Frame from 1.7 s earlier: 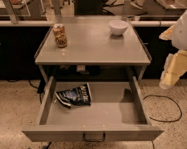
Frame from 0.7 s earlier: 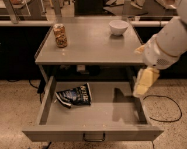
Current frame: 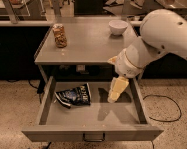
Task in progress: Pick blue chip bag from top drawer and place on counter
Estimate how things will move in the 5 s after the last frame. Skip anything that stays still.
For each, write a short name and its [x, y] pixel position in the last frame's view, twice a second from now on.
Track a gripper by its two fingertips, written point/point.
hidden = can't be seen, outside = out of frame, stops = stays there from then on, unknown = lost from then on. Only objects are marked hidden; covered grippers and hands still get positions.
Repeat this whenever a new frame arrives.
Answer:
robot gripper: [111, 101]/[108, 61] [101, 105]/[96, 65] [92, 109]/[88, 69] [85, 112]/[81, 72] [79, 112]/[73, 75] [75, 112]/[67, 77] [73, 113]/[66, 80] [72, 115]/[66, 83] [74, 118]/[69, 87] [73, 116]/[68, 88] [71, 111]/[68, 94]

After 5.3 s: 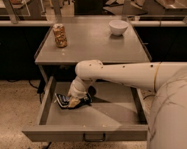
blue chip bag: [74, 100] [74, 100] [74, 100] [75, 94] [77, 88] [77, 78] [77, 69] [79, 58] [82, 42] [88, 32] [91, 30]
robot gripper: [70, 107]/[68, 98] [70, 106]/[69, 99] [70, 105]/[69, 100] [71, 97]/[70, 93] [72, 90]/[70, 85] [71, 81]/[70, 75] [71, 71]/[70, 65] [72, 60]/[71, 53] [76, 44]/[74, 36] [83, 33]/[82, 27] [87, 32]/[85, 26]

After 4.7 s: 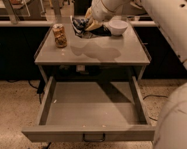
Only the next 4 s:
blue chip bag: [90, 28] [91, 31] [90, 36] [89, 42] [89, 45] [88, 45] [88, 47] [88, 49] [88, 49]
robot gripper: [86, 30]/[85, 23] [87, 33]/[86, 27] [86, 38]/[85, 32] [85, 44]/[84, 38] [85, 46]/[84, 40] [85, 48]/[82, 39] [89, 54]/[82, 32] [92, 57]/[82, 26] [94, 55]/[84, 24]

